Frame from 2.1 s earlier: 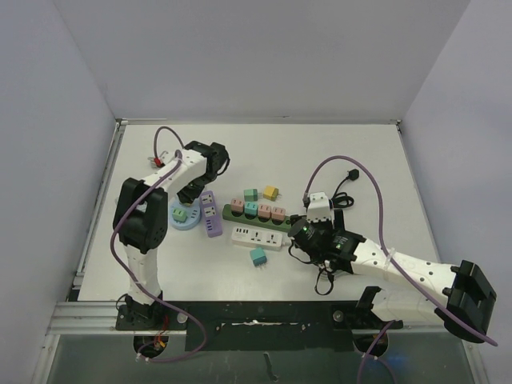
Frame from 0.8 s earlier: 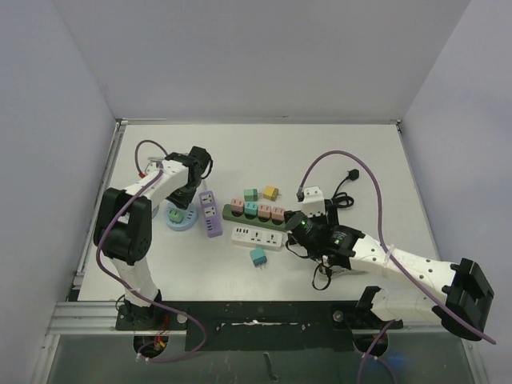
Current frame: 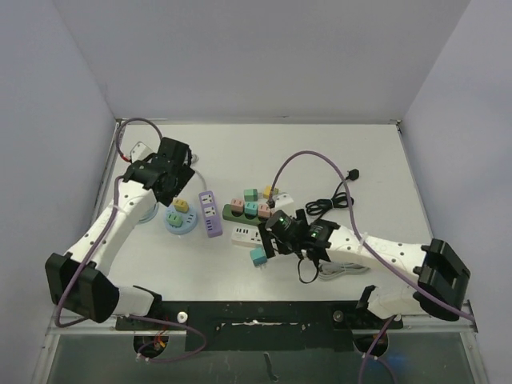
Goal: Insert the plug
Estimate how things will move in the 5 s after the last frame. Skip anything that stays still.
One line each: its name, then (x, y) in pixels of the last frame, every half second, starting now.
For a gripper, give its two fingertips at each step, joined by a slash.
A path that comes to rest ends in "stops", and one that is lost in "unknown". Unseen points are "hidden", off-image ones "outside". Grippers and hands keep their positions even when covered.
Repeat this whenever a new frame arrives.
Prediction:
teal plug: (258, 257) hidden hidden hidden (246, 210) (233, 206) (216, 201) (207, 197) (208, 197) (208, 197) hidden
robot's left gripper: (173, 194)/(186, 178) (178, 194)/(193, 184) (184, 196)/(199, 186) (209, 208)/(222, 201) (239, 217)/(246, 213) (241, 217)/(244, 215) (205, 204)/(210, 201) (204, 192)/(209, 189) (206, 193)/(211, 190) (207, 195)/(212, 193) (208, 197)/(213, 195)
robot's right gripper: (268, 247)/(292, 239) (244, 259)/(263, 249) (251, 259)/(262, 254) (246, 241)/(255, 235) (239, 222)/(245, 212) (235, 227)/(248, 206) (264, 213)/(288, 202) (277, 206)/(301, 199) (280, 205)/(304, 198) (280, 207)/(304, 200) (279, 197)/(303, 192)

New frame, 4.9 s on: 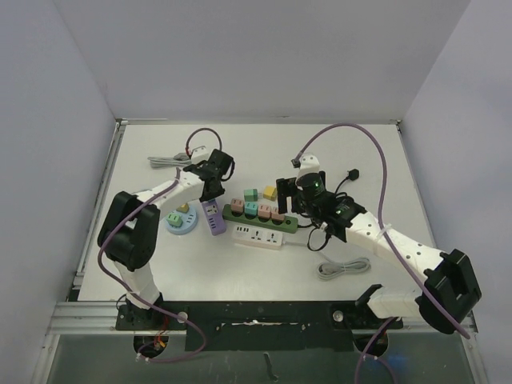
yellow plug: (271, 193) (271, 193) (271, 193) (271, 192) (271, 191) (274, 188) (276, 181) (270, 176) (256, 181) (251, 184) (238, 187)
robot's left gripper: (208, 198)/(213, 195) (207, 194)/(212, 192) (203, 190)/(215, 186) (200, 168)/(213, 163) (199, 166)/(211, 160) (198, 165)/(210, 159) (200, 168)/(211, 162) (213, 168)/(225, 159) (249, 176)/(258, 168) (246, 184)/(257, 177) (252, 187)/(255, 185)
robot's right gripper: (279, 199)/(303, 194) (279, 192)/(303, 189) (278, 189)/(300, 188) (265, 193)/(284, 186) (266, 198)/(278, 191) (267, 192)/(281, 186) (272, 184)/(280, 181) (266, 168)/(275, 165) (249, 187)/(255, 179) (248, 189)/(254, 181) (245, 188)/(250, 179)

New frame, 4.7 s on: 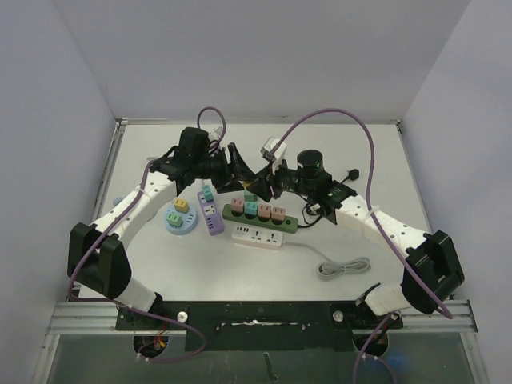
yellow plug: (249, 184) (234, 189) (219, 194) (210, 204) (211, 207) (211, 207) (211, 207) (211, 207) (211, 207) (211, 207) hidden
robot's left gripper: (246, 186)/(256, 179) (250, 188)/(254, 185) (214, 190)/(219, 187) (208, 200)/(213, 197) (209, 205)/(214, 203) (209, 206)/(214, 204) (209, 206)/(214, 204) (208, 203)/(213, 201) (209, 205)/(214, 203) (210, 204)/(216, 202) (206, 206)/(211, 204)
robot's right gripper: (247, 187)/(252, 178) (242, 192)/(252, 176) (259, 191)/(274, 179) (269, 190)/(287, 185) stops

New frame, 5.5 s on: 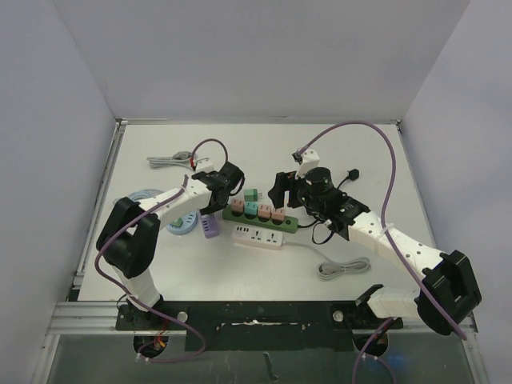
green plug: (250, 194) (250, 194) (250, 194) (250, 194) (250, 194) (250, 194) (251, 193) (256, 182) hidden hidden (274, 187)
robot's left gripper: (206, 209)/(212, 207) (207, 212)/(212, 210) (207, 210)/(212, 208) (202, 211)/(214, 207) (191, 177)/(207, 169) (185, 178)/(200, 170) (186, 181)/(200, 173) (196, 178)/(209, 171) (233, 174)/(244, 176) (267, 164)/(273, 179) (277, 177)/(278, 183)
robot's right gripper: (269, 193)/(288, 189) (269, 193)/(288, 189) (269, 193)/(288, 189) (269, 190)/(288, 186) (255, 178)/(275, 177) (238, 192)/(259, 188) (244, 195)/(259, 194) (249, 177)/(264, 178) (254, 169)/(265, 170) (260, 175)/(268, 174) (265, 177)/(272, 177)

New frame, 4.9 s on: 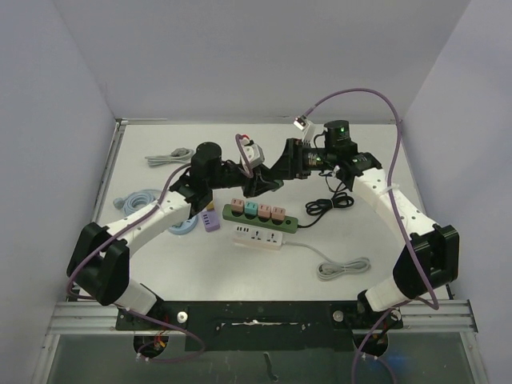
green plug: (275, 184) (266, 205) (257, 227) (254, 235) (254, 235) (257, 235) (247, 237) (241, 235) (238, 233) (240, 232) (241, 231)
white power strip: (257, 238) (257, 238) (257, 238) (257, 238) (256, 238) (256, 238) (247, 236) (243, 235) stops
robot's left gripper: (277, 177)/(278, 183) (266, 195)/(268, 200) (263, 233)/(262, 238) (261, 232)/(260, 237) (261, 233)/(259, 239) (265, 235)/(264, 240) (254, 232)/(253, 239) (244, 230)/(243, 240) (242, 222)/(241, 235) (241, 230)/(240, 235) (241, 229)/(240, 234)
robot's right gripper: (265, 177)/(272, 177) (288, 174)/(301, 176) (298, 184)/(313, 190) (303, 184)/(317, 190) stops

